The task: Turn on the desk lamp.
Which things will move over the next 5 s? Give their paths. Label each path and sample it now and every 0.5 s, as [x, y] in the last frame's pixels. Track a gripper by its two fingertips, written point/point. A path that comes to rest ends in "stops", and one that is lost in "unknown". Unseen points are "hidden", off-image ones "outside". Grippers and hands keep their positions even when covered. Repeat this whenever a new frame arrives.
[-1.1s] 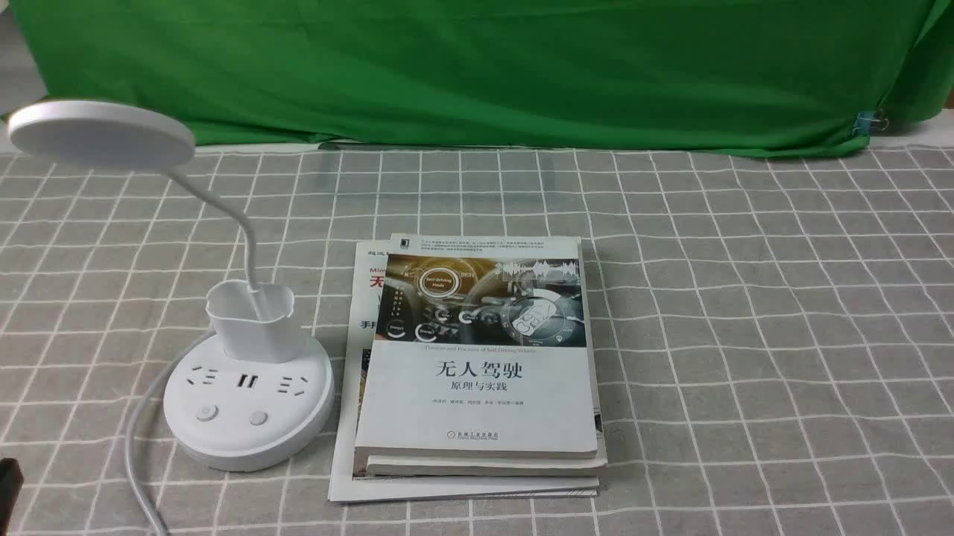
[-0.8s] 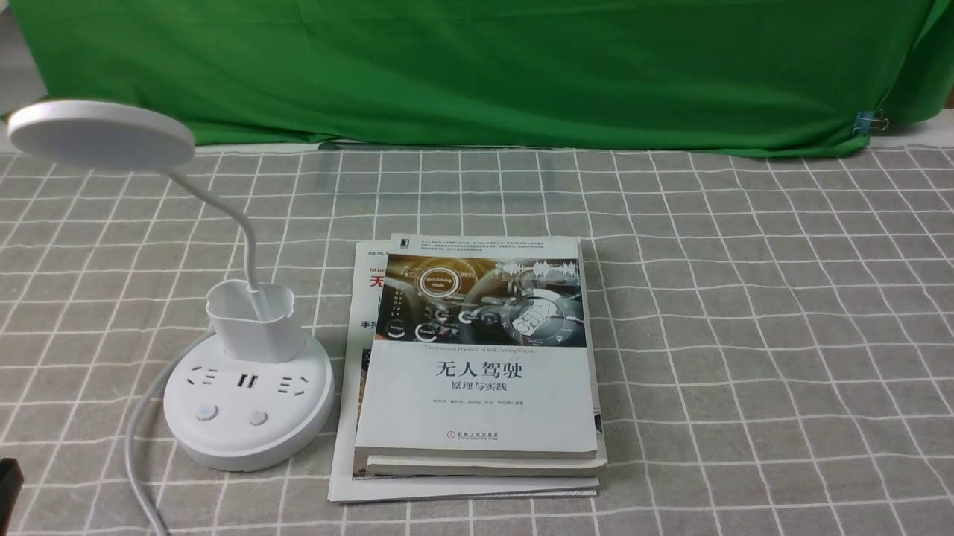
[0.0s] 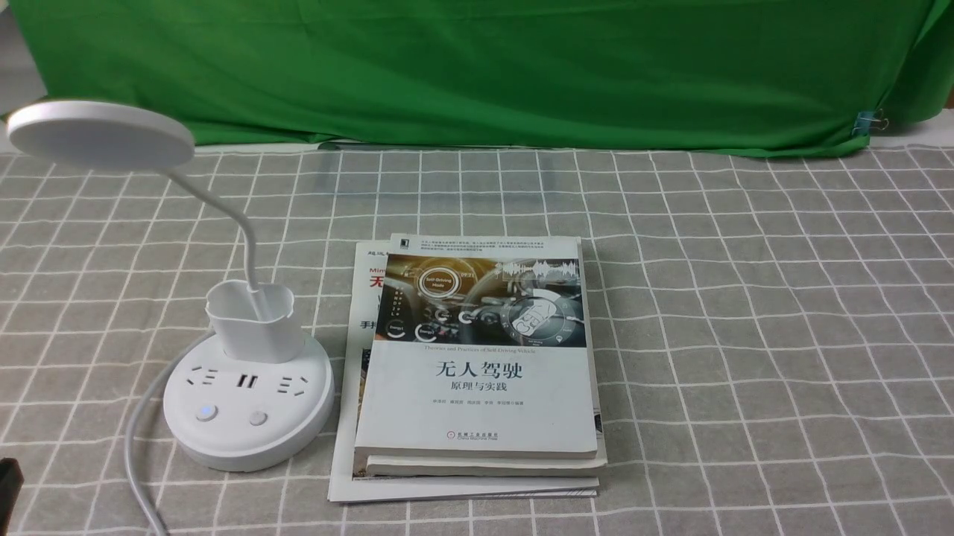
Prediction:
robot's left gripper: outside outside outside outside [130, 422]/[132, 422] [236, 425]/[238, 425] [258, 407]/[260, 408] stops

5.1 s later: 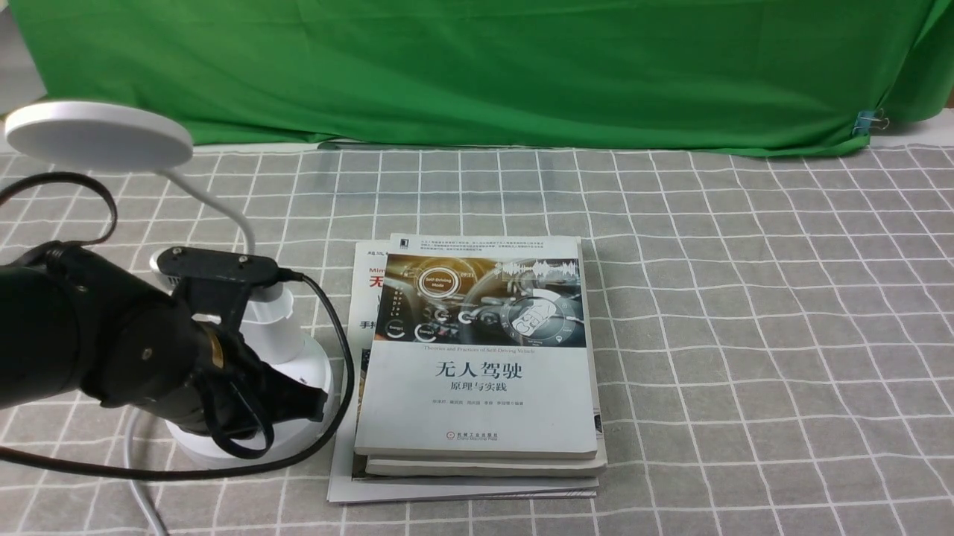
robot's left gripper: [263, 412]/[265, 412] [267, 423]/[269, 424] [274, 431]/[276, 432] [269, 419]/[272, 420] [196, 402]/[199, 403] [44, 440]/[48, 441] outside outside [11, 485]/[15, 485] outside outside

